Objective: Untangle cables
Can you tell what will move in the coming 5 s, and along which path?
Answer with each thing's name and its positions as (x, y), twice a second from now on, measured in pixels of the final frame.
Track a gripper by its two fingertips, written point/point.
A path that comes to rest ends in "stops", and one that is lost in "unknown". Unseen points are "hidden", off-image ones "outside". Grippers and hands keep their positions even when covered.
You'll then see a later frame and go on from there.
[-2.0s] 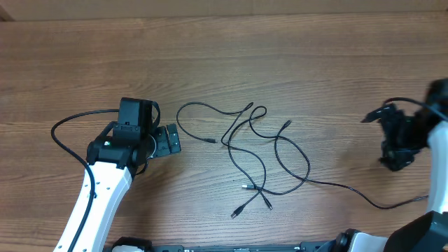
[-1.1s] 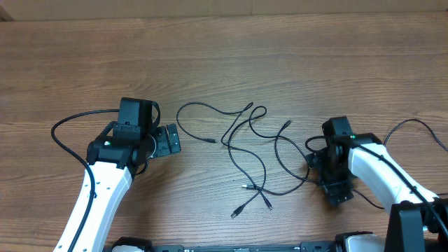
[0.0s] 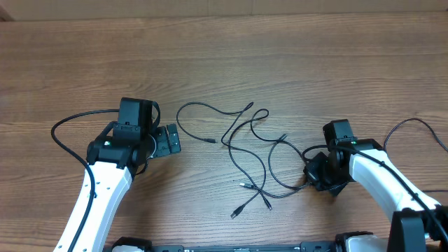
long black cable: (351, 176) (360, 164) (373, 150) (398, 141) (413, 126) (424, 111) (420, 117) (423, 135) (423, 142) (421, 151) (421, 155)
robot's right gripper: (310, 182)/(310, 182) (298, 171)/(298, 171) (302, 154)/(302, 154) (348, 139)/(348, 139) (415, 142)/(415, 142) outside outside outside (439, 146)/(426, 177) (422, 172)/(408, 205) (414, 165)/(400, 198)

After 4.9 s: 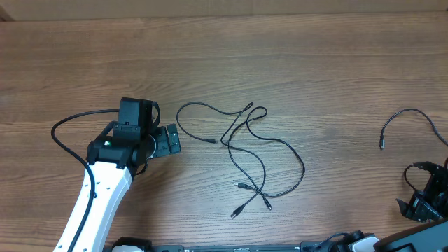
long black cable: (421, 154) (421, 157) (421, 157) (421, 157) (421, 157) (422, 158) (424, 160) (426, 162) (426, 175) (427, 187) (426, 187)
robot's right gripper: (414, 166)/(400, 199) (428, 153)/(414, 187) (428, 118)/(431, 149) (394, 112)/(406, 141) (402, 100)/(417, 127) (387, 94)/(403, 114) (388, 113)/(388, 113) (413, 110)/(413, 110) (446, 135)/(446, 135) outside outside

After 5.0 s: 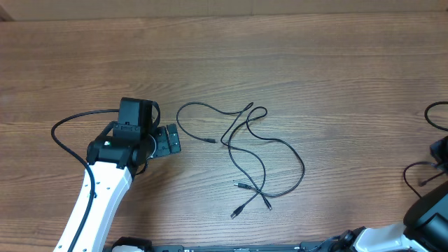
black USB cable: (262, 155) (262, 155) (262, 155) (262, 155) (262, 155) (262, 155) (262, 155) (262, 155) (270, 152) (279, 149) (288, 146)
kinked black cable: (228, 139) (228, 139) (228, 139) (228, 139) (228, 139) (228, 139) (228, 139) (228, 139) (231, 138) (235, 137) (239, 136)
robot's right gripper: outside (428, 156)/outside (414, 147)/(440, 176) (384, 125)/(410, 148) (320, 115)/(349, 126) (271, 123)/(299, 122) (244, 133)/(271, 125) (235, 136)/(259, 127) (238, 130)/(250, 126) (255, 143)/(255, 143) (306, 103)/(306, 103)

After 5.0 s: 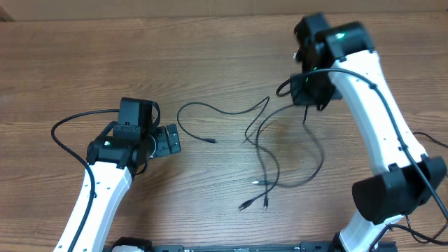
black USB cable: (288, 146) (309, 64) (321, 67) (384, 63) (406, 80) (423, 109) (425, 119) (427, 127) stops
kinked black cable: (239, 136) (242, 122) stops
robot's right gripper: (306, 103)/(306, 103) (325, 30)/(325, 30) outside outside outside outside outside outside (405, 81)/(422, 111) (305, 71)/(332, 88) (244, 79)/(275, 91)

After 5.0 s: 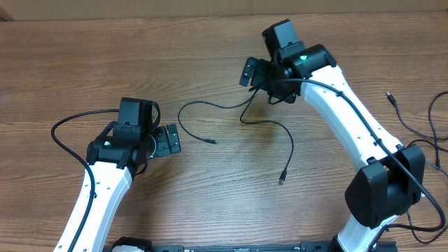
kinked black cable: (242, 122) (242, 122) (283, 86) (323, 50) (366, 27) (416, 55) (416, 58) (416, 62) (417, 65) stops
robot's right gripper: (244, 79)/(275, 91) (245, 97)/(264, 105) (259, 94)/(259, 94) outside outside outside outside outside (417, 67)/(439, 95) (347, 78)/(373, 99) (284, 81)/(315, 91)

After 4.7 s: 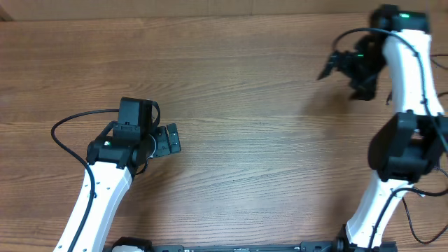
robot's left gripper: (140, 144)/(174, 137) (140, 144)/(174, 137) (140, 144)/(174, 137) (140, 144)/(174, 137) (140, 144)/(174, 136) (134, 143)/(170, 137) (138, 121)/(173, 120) (120, 128)/(157, 131) (114, 140)/(153, 138) (106, 151)/(143, 143) (106, 151)/(143, 144)
robot's right gripper: (317, 80)/(346, 97) (271, 75)/(302, 83) (267, 70)/(298, 77) stops

